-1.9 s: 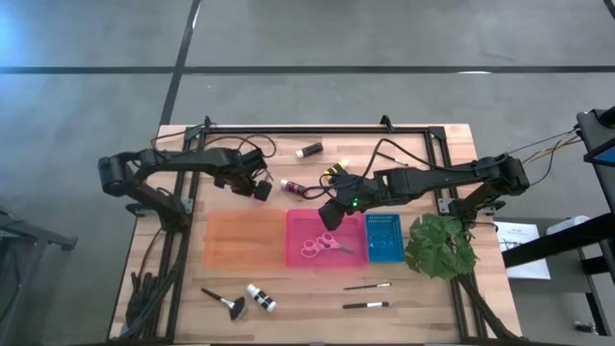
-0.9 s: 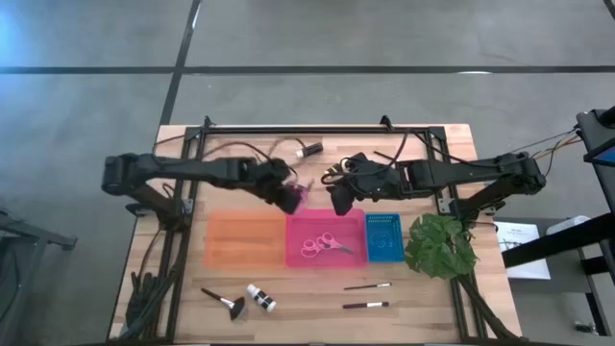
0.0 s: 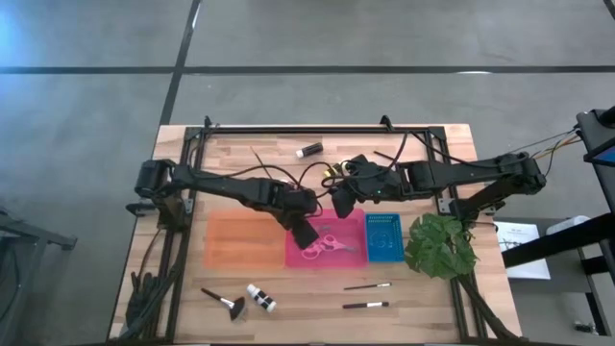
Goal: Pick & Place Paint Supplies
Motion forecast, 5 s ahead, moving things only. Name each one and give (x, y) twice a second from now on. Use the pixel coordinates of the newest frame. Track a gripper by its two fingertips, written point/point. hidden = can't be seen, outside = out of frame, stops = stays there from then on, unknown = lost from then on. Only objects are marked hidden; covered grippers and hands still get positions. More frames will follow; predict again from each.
robot's left gripper: (304, 230)/(307, 234) (294, 236)/(293, 242) (241, 273)/(237, 280) (197, 314)/(193, 322) (213, 306)/(206, 322) (221, 305)/(217, 314) (225, 301)/(221, 310) stops

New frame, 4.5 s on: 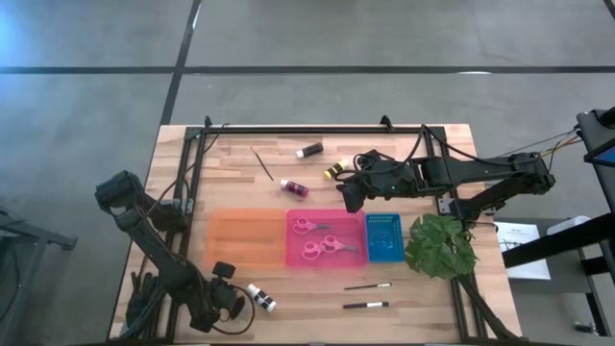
black fan brush: (226, 303) (225, 303) (224, 303) (225, 302) (225, 302) (223, 293) (223, 284) (226, 272) (228, 265) (230, 278) (236, 275)
orange plastic tray: (245, 237) (240, 244) (235, 249) (235, 249) (234, 249) (235, 248) (237, 247) (239, 246) (238, 242) (238, 240) (240, 232)
robot's left gripper: (227, 298)/(224, 306) (225, 300)/(222, 309) (226, 299)/(223, 307) (225, 301)/(224, 304) (225, 302)/(223, 306) (222, 287)/(221, 291) (223, 274)/(222, 277) (227, 265)/(226, 268) (230, 257)/(229, 261) (230, 277)/(229, 281) (232, 290)/(230, 294)

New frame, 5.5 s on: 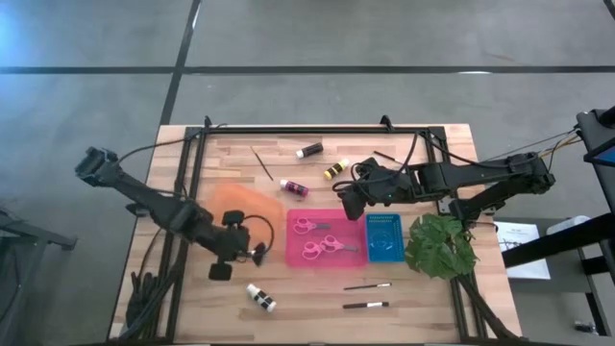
black fan brush: (245, 253) (237, 227) (235, 212) (239, 220) (241, 231) stops
robot's left gripper: (246, 252)/(246, 256) (236, 225)/(237, 228) (236, 209)/(236, 215) (231, 225)/(231, 235) (244, 259)/(244, 260) (263, 256)/(264, 257) (266, 250)/(266, 250) (251, 254)/(250, 259) (231, 246)/(227, 257) (225, 245)/(223, 252) (222, 245)/(221, 251)
robot's right gripper: (338, 194)/(344, 189) (338, 195)/(344, 190) (338, 196)/(344, 191) (339, 199)/(345, 194) (341, 205)/(347, 200) (342, 209)/(348, 204) (348, 209)/(354, 204) (356, 207)/(361, 203) stops

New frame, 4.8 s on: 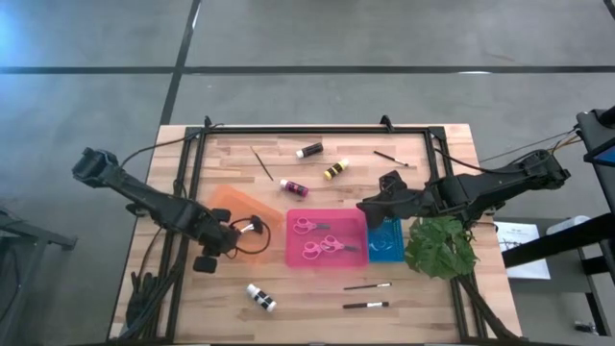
black fan brush: (243, 231) (243, 232) (232, 224) (239, 229) (244, 233) (248, 234) (252, 236) stops
orange plastic tray: (240, 224) (239, 225) (223, 224) (230, 228) (235, 233) (239, 236) (243, 237) stops
robot's left gripper: (223, 246)/(222, 252) (219, 245)/(218, 251) (220, 251)/(220, 252) (227, 257)/(227, 257) (231, 262)/(231, 263) (234, 264)/(234, 264) (237, 265)/(237, 265) (241, 264)/(240, 270) (242, 262)/(240, 268) (270, 243)/(269, 251) (281, 206)/(281, 214)
robot's right gripper: (357, 205)/(362, 201) (357, 205)/(362, 201) (356, 205)/(362, 201) (356, 205)/(362, 201) (356, 205)/(362, 202) (357, 206)/(362, 202) (357, 207)/(362, 203) (357, 207)/(362, 203) (357, 208)/(362, 204) (353, 207)/(358, 203) (366, 257)/(367, 250)

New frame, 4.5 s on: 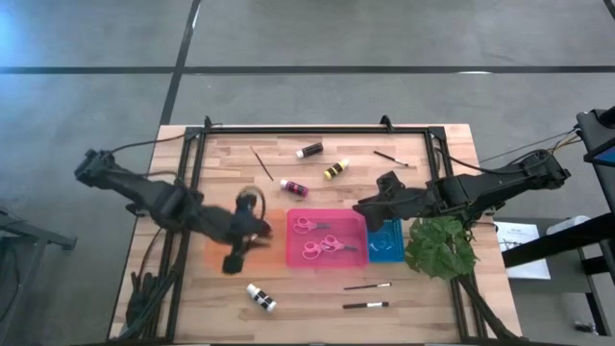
thick black flat brush: (366, 305) (366, 305) (366, 305) (366, 305) (366, 305) (366, 305) (366, 305) (367, 306) (367, 299) (344, 262) (301, 223)
robot's left gripper: (272, 237)/(271, 245) (280, 206)/(281, 213) (279, 201)/(279, 209) (278, 201)/(278, 209) (275, 203)/(275, 210) (274, 205)/(274, 212) (275, 201)/(275, 208) (274, 200)/(274, 207) (272, 199)/(272, 206) (254, 195)/(256, 201) (245, 207)/(245, 214)
robot's right gripper: (353, 207)/(358, 203) (370, 264)/(371, 258) (395, 309)/(398, 302) (381, 313)/(381, 303) (388, 316)/(389, 305) (387, 309)/(389, 299) (385, 311)/(386, 301) (387, 308)/(387, 304) (388, 307)/(388, 307) (352, 243)/(352, 243) (306, 224)/(306, 224)

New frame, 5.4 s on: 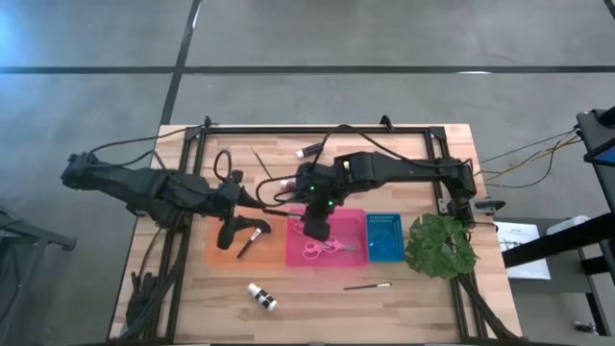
thick black flat brush: (287, 214) (287, 213) (286, 214) (267, 221) (242, 231) (233, 230) (242, 231) (242, 224) stops
robot's left gripper: (267, 207)/(266, 223) (277, 209)/(277, 222) (277, 211)/(277, 215) (273, 214)/(273, 217) (239, 233)/(240, 236) (214, 233)/(214, 235) (229, 225)/(230, 240) (244, 216)/(245, 230) (253, 201)/(254, 210) stops
robot's right gripper: (304, 219)/(304, 219) (304, 218)/(304, 218) (304, 219)/(304, 219) (301, 219)/(302, 213) (312, 212)/(316, 199) (314, 213)/(317, 200) (316, 216)/(319, 204) (346, 239)/(348, 226) (383, 290)/(381, 277) (392, 294)/(392, 281) (392, 291)/(392, 279)

